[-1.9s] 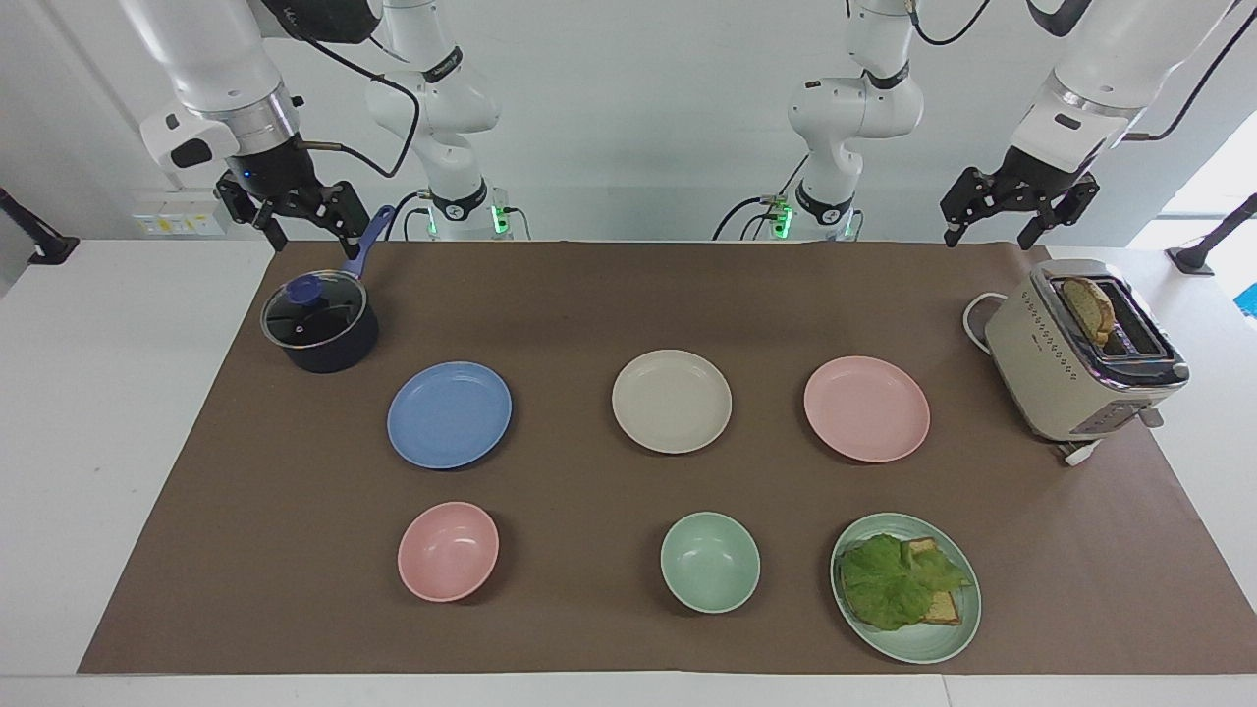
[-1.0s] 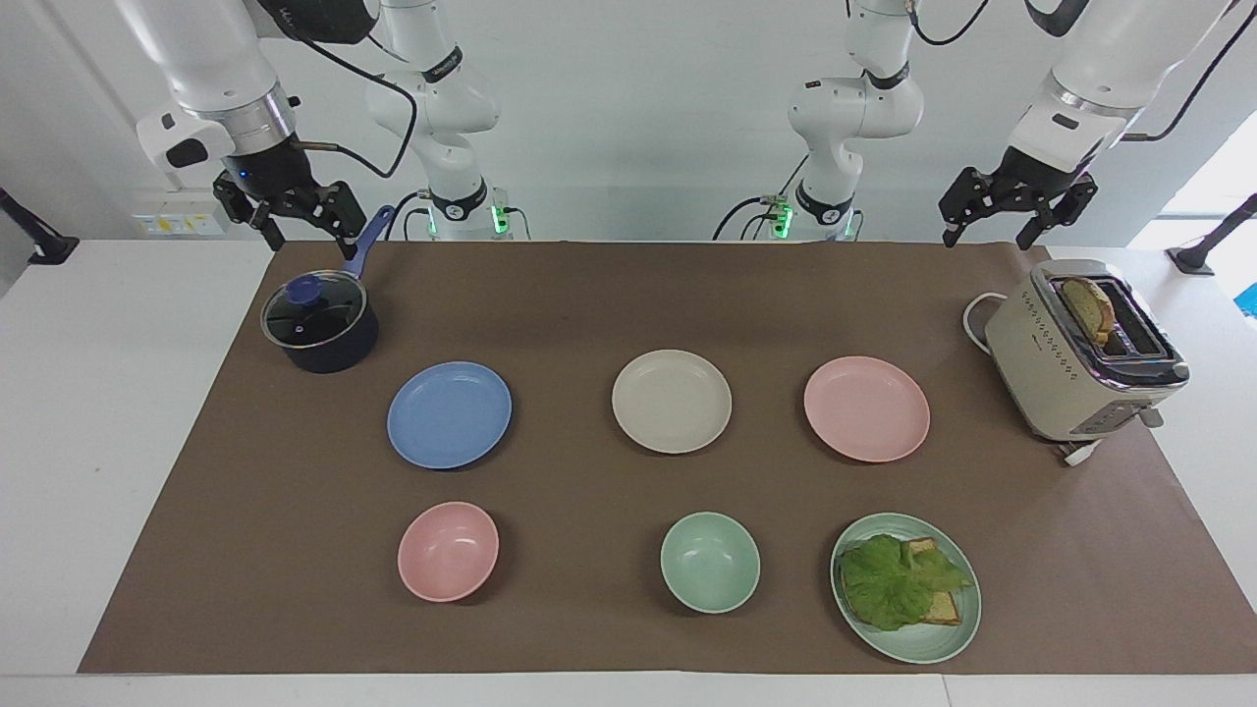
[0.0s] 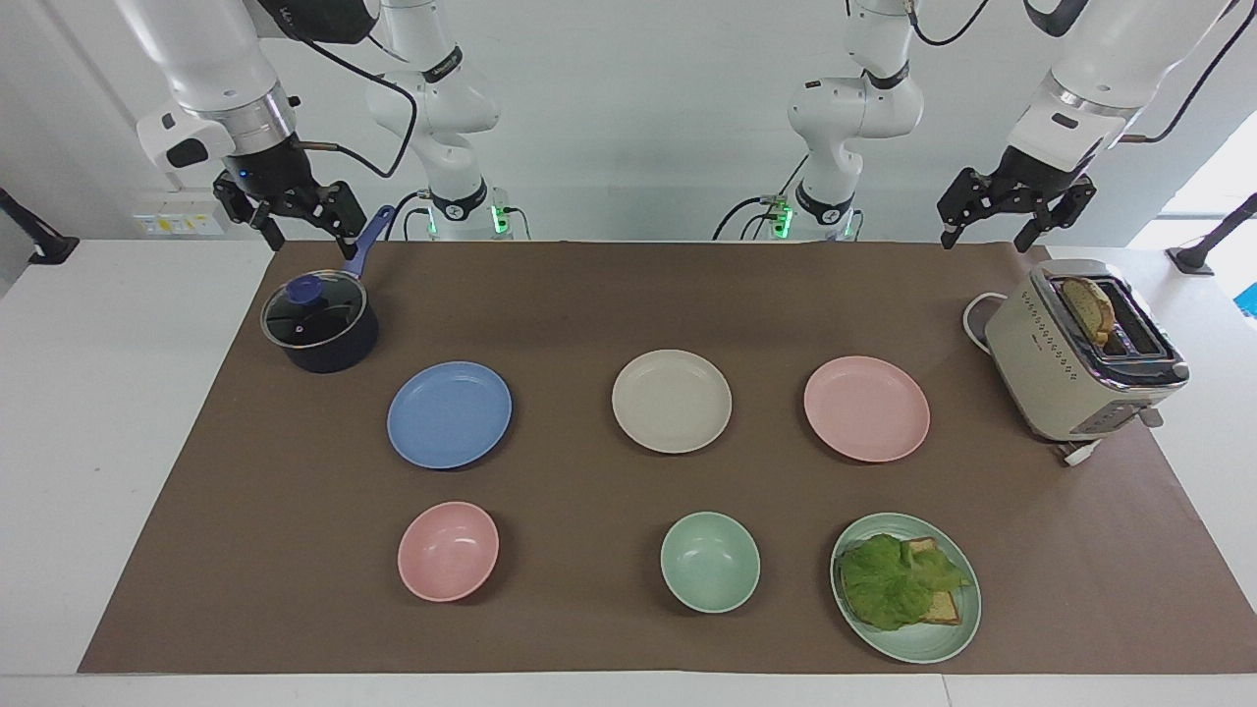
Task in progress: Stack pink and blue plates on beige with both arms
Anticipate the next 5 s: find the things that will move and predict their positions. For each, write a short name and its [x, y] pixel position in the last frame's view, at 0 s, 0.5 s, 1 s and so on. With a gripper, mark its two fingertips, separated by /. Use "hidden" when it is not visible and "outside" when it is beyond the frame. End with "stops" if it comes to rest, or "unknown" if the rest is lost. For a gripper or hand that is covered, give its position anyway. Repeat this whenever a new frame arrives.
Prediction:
pink plate: [866, 409] [866, 409] [866, 409] [866, 409] [866, 409] [866, 409] [872, 409] [879, 400] [838, 385] [738, 384] [687, 390]
robot's left gripper: [951, 244]/[1019, 246] [948, 247]/[1016, 249] [937, 286]/[1002, 288] [936, 351]/[994, 350] [906, 405]/[959, 404] [903, 417]/[943, 418] [929, 418]/[933, 418] [944, 403]/[947, 403] [921, 378]/[924, 378] [787, 379]/[790, 379] [739, 386]/[741, 386]

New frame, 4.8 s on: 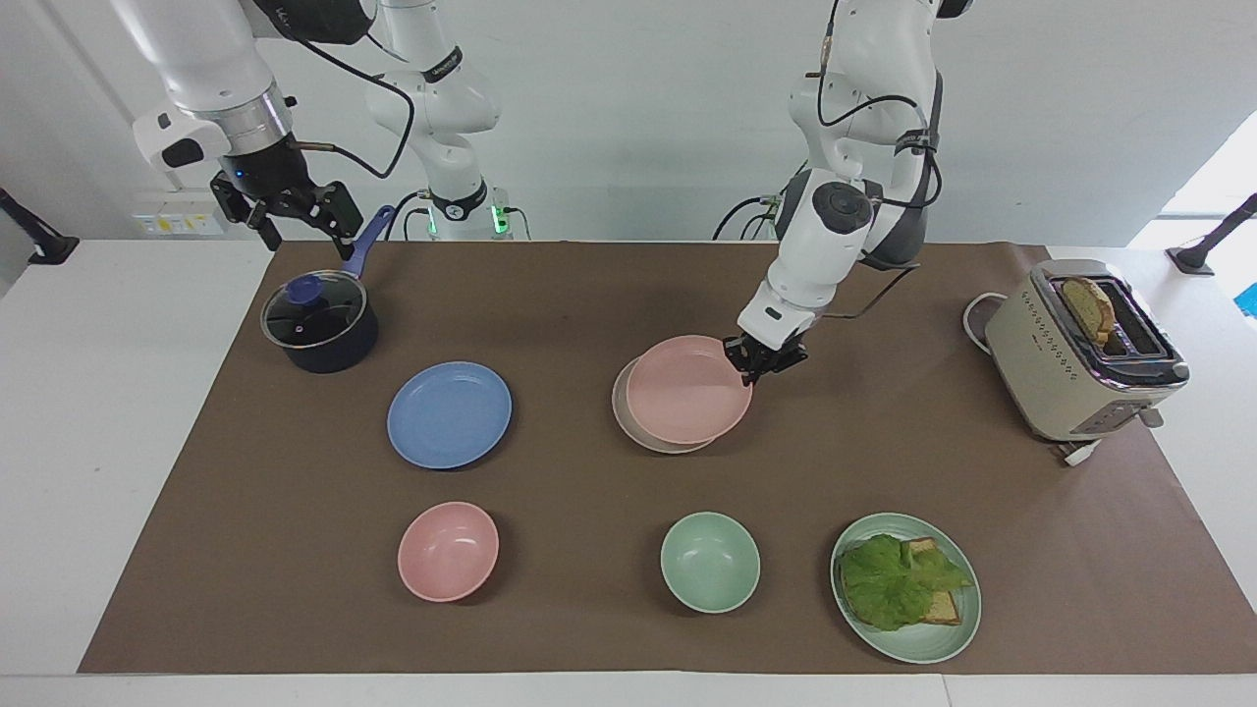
robot's left gripper: [747, 384]/[749, 384] [740, 388]/[742, 388] [739, 395]/[741, 395] [729, 395]/[763, 395] [798, 396]/[851, 392] [889, 373]/[945, 372] [933, 327]/[995, 328] [951, 279]/[1017, 281] [960, 246]/[1028, 248] [960, 239]/[1028, 241] [955, 233]/[1022, 235]
robot's right gripper: [278, 245]/[346, 254] [278, 245]/[346, 254] [276, 245]/[344, 254] [273, 245]/[341, 254] [270, 244]/[338, 254] [268, 246]/[336, 256] [271, 267]/[338, 277] [299, 326]/[360, 335] [334, 386]/[389, 392] [353, 400]/[407, 404] [374, 413]/[419, 412]

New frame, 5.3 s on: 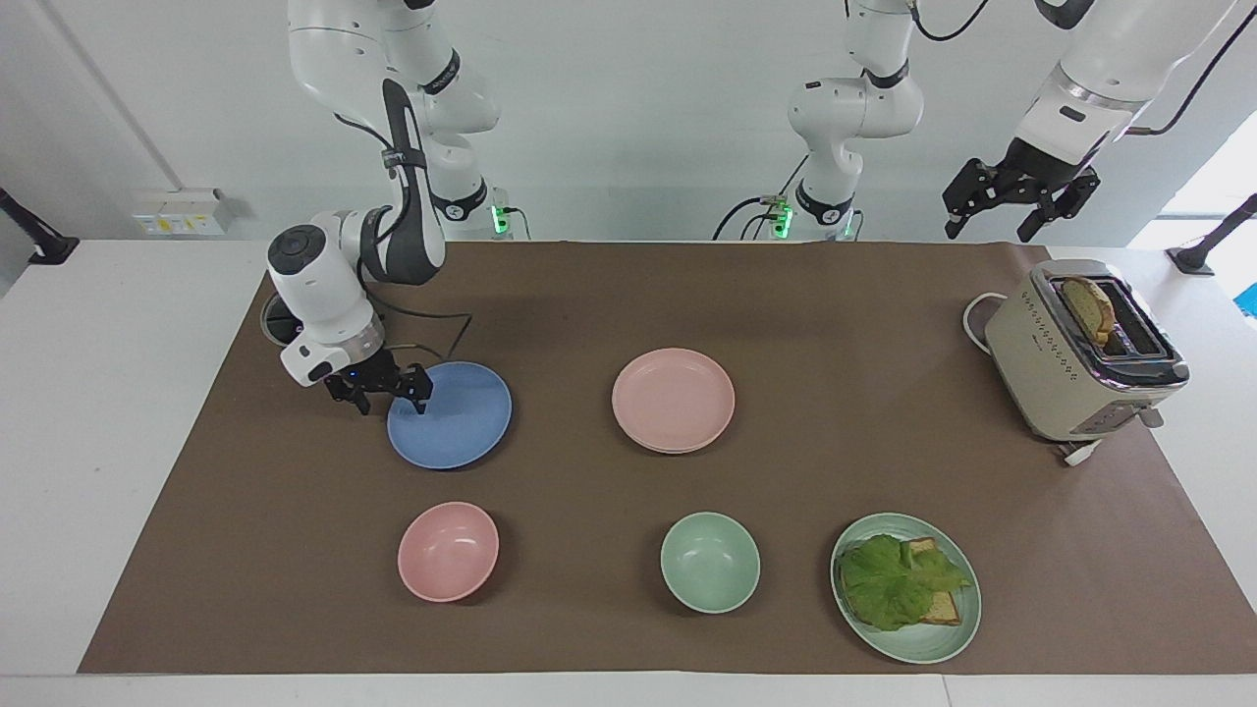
blue plate: [450, 414] [456, 414] [462, 409] [484, 397] [562, 377] [644, 382] [670, 386] stops
robot's right gripper: [388, 416]/[424, 413] [394, 418]/[417, 416] [401, 417]/[403, 417] [414, 387]/[416, 387] [499, 379]/[501, 379] [583, 385]/[585, 385] [609, 386]/[611, 386] [613, 394]/[614, 394] [600, 395]/[627, 392] [561, 400]/[611, 395] [463, 376]/[513, 376]

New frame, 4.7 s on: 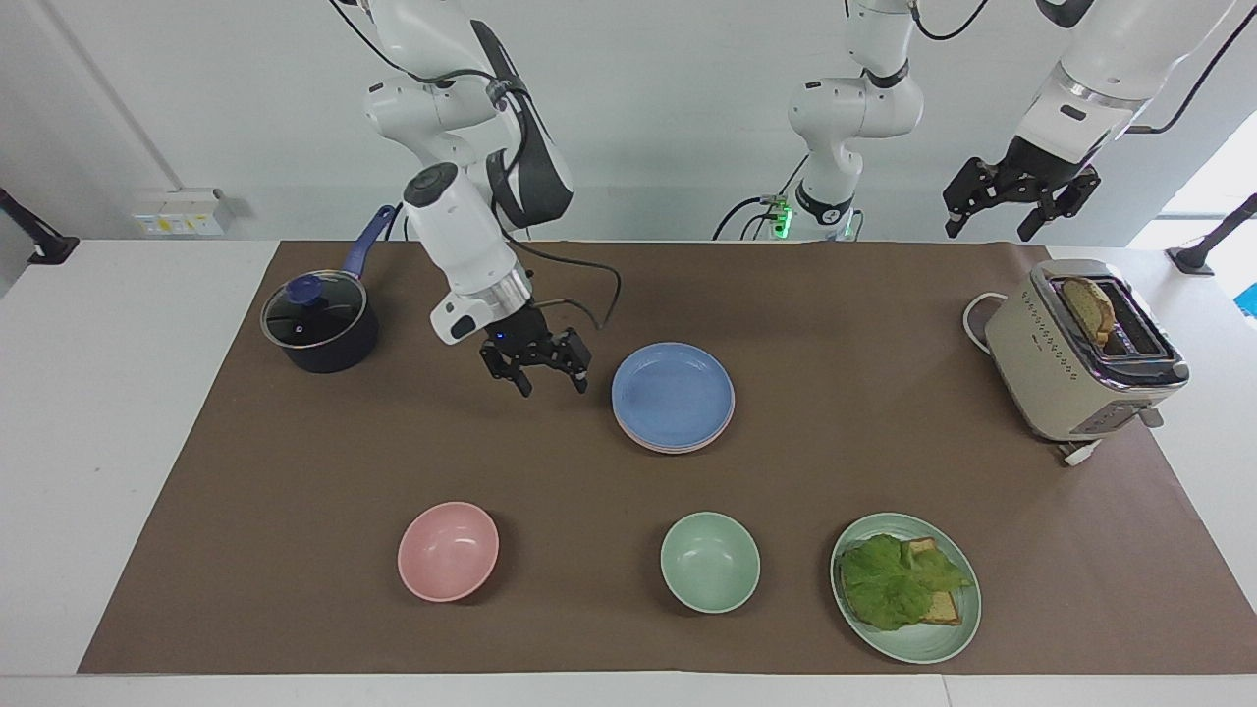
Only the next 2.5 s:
robot's right gripper: [529, 393]/[580, 390] [425, 360]/[477, 361] [326, 276]/[384, 284] [288, 246]/[351, 258] stops

